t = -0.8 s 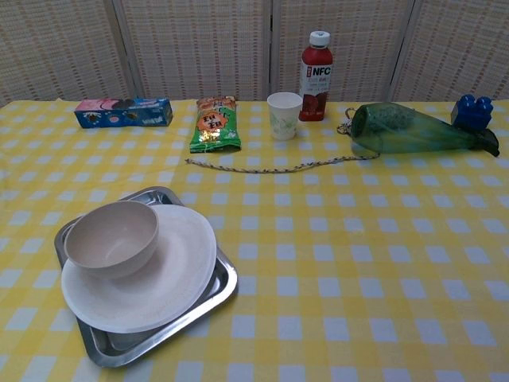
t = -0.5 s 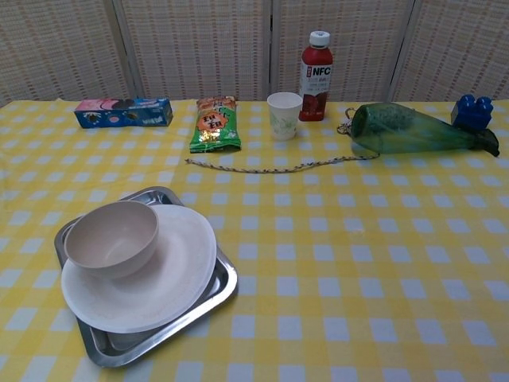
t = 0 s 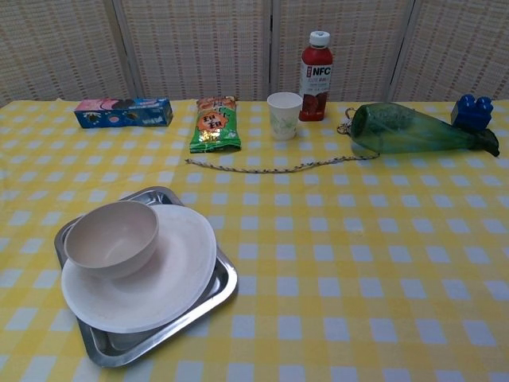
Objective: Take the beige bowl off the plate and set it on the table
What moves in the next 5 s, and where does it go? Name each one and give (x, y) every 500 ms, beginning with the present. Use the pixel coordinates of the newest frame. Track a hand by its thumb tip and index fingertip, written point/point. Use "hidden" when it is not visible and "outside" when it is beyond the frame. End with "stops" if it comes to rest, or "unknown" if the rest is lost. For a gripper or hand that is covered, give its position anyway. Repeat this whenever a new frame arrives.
beige bowl: (112, 239) (112, 239) (112, 239) (112, 239) (112, 239) (112, 239) (110, 239) (109, 225) (126, 195) (159, 177) (187, 172)
robot hand: outside (0, 245)/(25, 193) (52, 259)/(95, 210) (68, 276)/(106, 234) (65, 284)/(97, 248) (76, 272)/(88, 257) (79, 271)/(81, 262) (84, 261)/(82, 252) (105, 231)/(102, 222) (139, 209)/(137, 201) (167, 199)/(166, 191)

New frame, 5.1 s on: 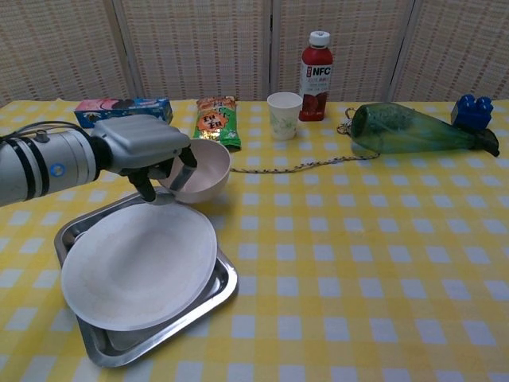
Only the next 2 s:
beige bowl: (194, 171) (201, 177) stops
robot hand: (174, 197)/(173, 189) (182, 199)/(188, 191) (168, 198)/(188, 180) (98, 187)/(122, 162) (0, 191)/(21, 154)

